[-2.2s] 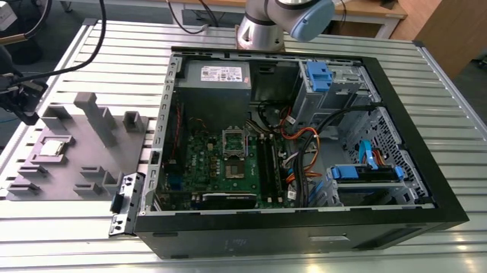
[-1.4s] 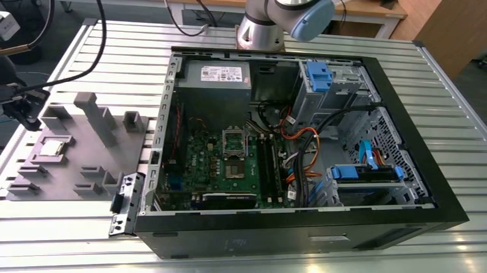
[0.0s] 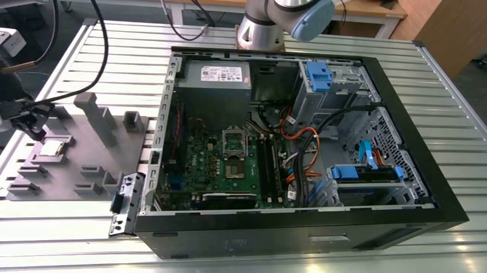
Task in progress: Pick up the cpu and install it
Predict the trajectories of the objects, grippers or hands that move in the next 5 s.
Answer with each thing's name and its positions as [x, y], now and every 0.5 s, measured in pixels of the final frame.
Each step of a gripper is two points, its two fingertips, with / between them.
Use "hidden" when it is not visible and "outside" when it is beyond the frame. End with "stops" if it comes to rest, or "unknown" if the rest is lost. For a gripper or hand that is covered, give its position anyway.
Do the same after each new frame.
gripper: [44, 144]/[44, 144] [46, 147]/[46, 147] [47, 149]/[47, 149] [47, 149]/[47, 149] [50, 149]/[50, 149] [52, 151]/[51, 151] stops

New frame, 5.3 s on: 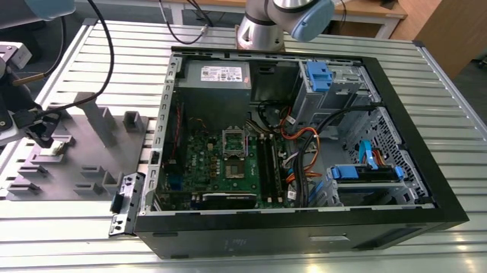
gripper: [53, 152]/[53, 152] [57, 152]/[49, 152] [61, 152]/[44, 152] [66, 151]/[37, 151] [67, 152]/[39, 152] [69, 153]/[40, 154] stops

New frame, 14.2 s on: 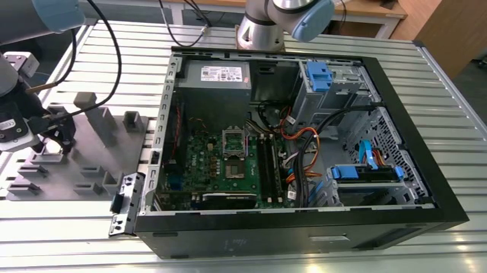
square silver CPU: [52, 147] [53, 147] [53, 148] [53, 148] [53, 148] [53, 147] [51, 146] [48, 142] [44, 137] [38, 132] [33, 126]
gripper: [73, 155]/[47, 156] [72, 155]/[47, 156] [70, 156]/[50, 157] [70, 156]/[50, 156] [69, 156]/[50, 156] [69, 155]/[49, 156] [68, 154]/[48, 155] [65, 151]/[45, 152] [61, 147]/[41, 147] [56, 141]/[35, 142] [50, 135]/[28, 136]

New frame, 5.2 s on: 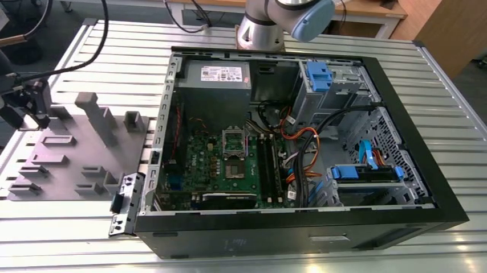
square silver CPU: [30, 124] [26, 119] [21, 114] [19, 112] [17, 110] [16, 109] [15, 108] [14, 106] stops
gripper: [48, 133]/[26, 133] [42, 126]/[19, 127] [39, 122]/[15, 123] [39, 122]/[15, 123] [36, 120]/[12, 120] [34, 117]/[10, 118] [34, 117]/[9, 118] [34, 117]/[9, 118] [32, 116]/[8, 116] stops

